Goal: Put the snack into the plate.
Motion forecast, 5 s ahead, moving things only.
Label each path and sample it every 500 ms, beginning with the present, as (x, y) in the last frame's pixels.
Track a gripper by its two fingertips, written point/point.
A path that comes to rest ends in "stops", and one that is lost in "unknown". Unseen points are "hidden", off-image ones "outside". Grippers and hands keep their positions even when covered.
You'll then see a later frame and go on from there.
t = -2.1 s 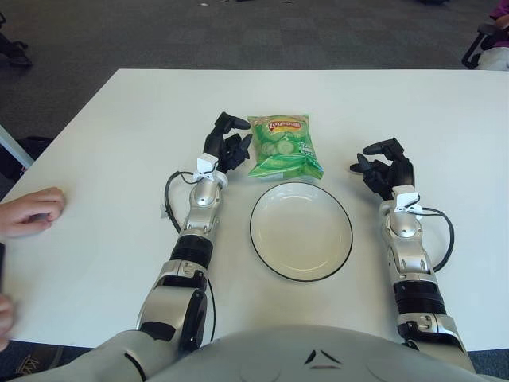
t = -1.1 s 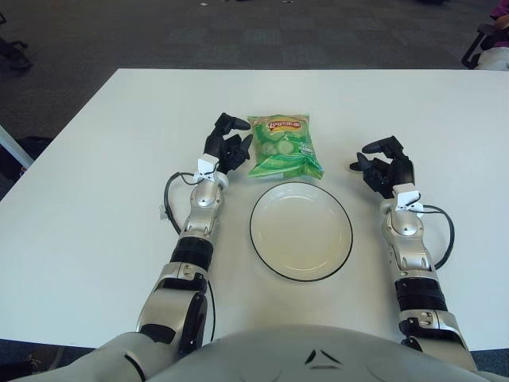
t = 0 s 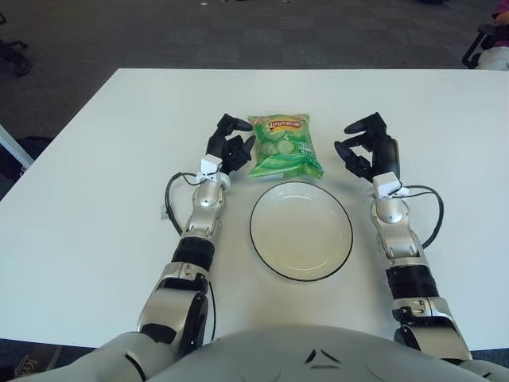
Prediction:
right gripper: (335, 143)/(345, 131) (323, 139)/(332, 119) (310, 142)/(313, 106) (308, 146)/(309, 102) (300, 149)/(299, 104) (286, 157)/(283, 116) (277, 165)/(273, 126) (276, 165)/(272, 126) (277, 166)/(272, 129) (283, 166)/(279, 130) (290, 165)/(286, 131)

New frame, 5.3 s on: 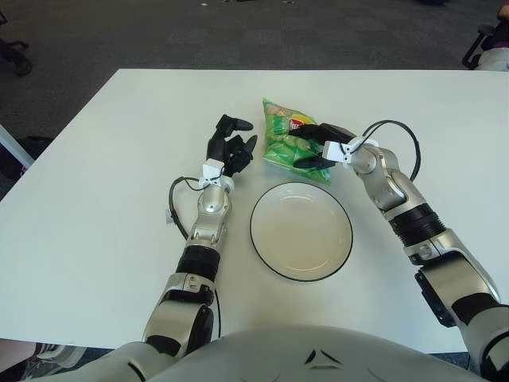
green chip bag: (295, 143) (300, 142) (303, 142) (305, 138) (310, 136) (316, 138) (319, 146) (323, 148) (328, 140) (330, 141) (327, 157)
right gripper: (294, 165)/(289, 132) (298, 160)/(298, 130) (302, 158)/(306, 128) (304, 154)/(311, 126) (311, 153)/(318, 125) (322, 158)/(325, 128) (332, 175)/(330, 138) (342, 178)/(336, 134) (345, 171)/(343, 126) (347, 173)/(344, 127) (352, 184)/(340, 140)

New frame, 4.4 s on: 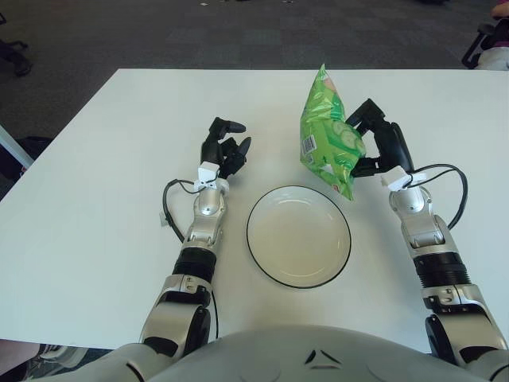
green chip bag: (330, 138) (328, 154) (326, 170) (324, 178) (321, 183) (316, 188) (313, 196) (308, 205) (316, 206) (328, 206) (328, 205)
right gripper: (346, 170)/(345, 125) (351, 182)/(341, 137) (355, 193)/(337, 150) (355, 199)/(334, 156) (352, 202)/(330, 161) (348, 203)/(324, 165) (348, 202)/(316, 167) (350, 203)/(305, 162) (362, 202)/(307, 154) (376, 199)/(313, 149) (375, 197)/(313, 146)

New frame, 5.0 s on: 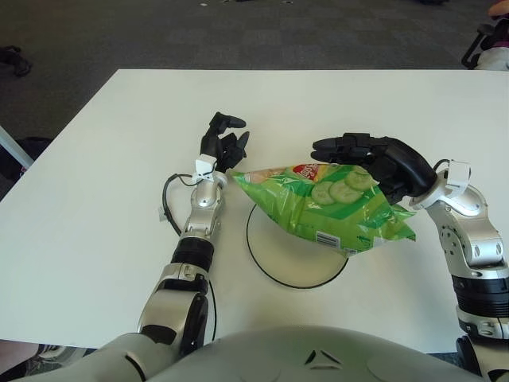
green chip bag: (328, 205) (321, 208) (313, 210) (328, 215) (333, 217) (328, 214) (318, 211) (308, 212) (304, 216) stops
left gripper: (248, 131)/(246, 124) (249, 131)/(247, 123) (251, 131)/(247, 123) (251, 131)/(248, 123) (251, 131)/(248, 123) (253, 131)/(249, 123) (255, 131)/(251, 123) stops
right gripper: (375, 197)/(313, 146) (362, 201)/(313, 139) (355, 204)/(314, 141) (372, 205)/(314, 150) (378, 207)/(316, 150) (372, 204)/(314, 139) (360, 201)/(304, 131) (353, 202)/(295, 137) (359, 203)/(298, 148) (363, 202)/(299, 152) (364, 200)/(300, 152)

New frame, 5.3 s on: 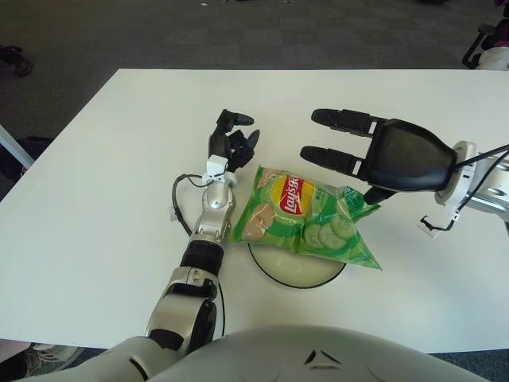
left gripper: (258, 131)/(254, 122) (259, 131)/(254, 122) (256, 130)/(251, 121) (256, 131)/(251, 122) (249, 131)/(244, 123) (240, 127)/(236, 119) (236, 125)/(231, 117) (232, 124)/(227, 117) (231, 125)/(227, 117) (233, 126)/(229, 118) (234, 127)/(230, 118)
right gripper: (364, 200)/(301, 152) (363, 201)/(301, 151) (365, 152)/(361, 84) (360, 139)/(368, 77) (389, 121)/(402, 77) (389, 118)/(399, 76) (394, 117)/(400, 78) (375, 134)/(386, 112) (356, 149)/(372, 135) (351, 153)/(365, 139) (351, 156)/(366, 141)

